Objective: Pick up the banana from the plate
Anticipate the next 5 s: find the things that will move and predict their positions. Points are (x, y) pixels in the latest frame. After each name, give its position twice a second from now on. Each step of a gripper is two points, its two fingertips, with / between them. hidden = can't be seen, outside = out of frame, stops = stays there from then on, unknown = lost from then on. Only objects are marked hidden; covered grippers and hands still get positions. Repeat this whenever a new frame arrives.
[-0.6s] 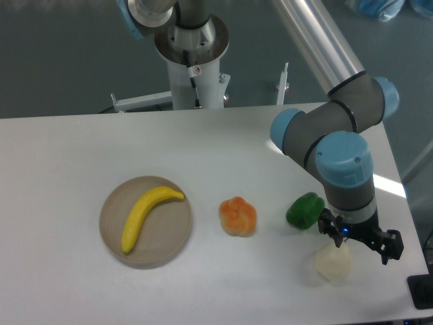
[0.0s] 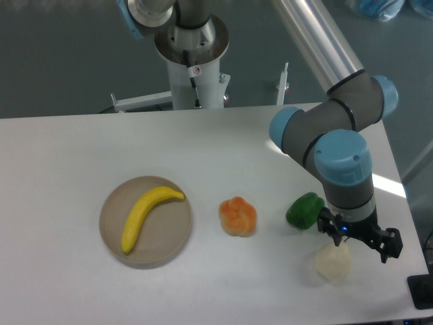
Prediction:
yellow banana: (143, 211) (143, 211) (143, 211) (143, 211) (143, 211) (143, 211) (143, 211) (143, 211) (143, 211) (143, 211) (156, 209)
gripper: (386, 259)/(342, 244) (373, 264)/(329, 248) (325, 242)/(283, 231) (243, 203)/(206, 194) (186, 204)/(153, 188) (165, 219)/(133, 204) (155, 217)/(124, 202) (152, 215)/(122, 200) (150, 214)/(132, 206) (146, 213)/(136, 207) (157, 212)/(147, 207)

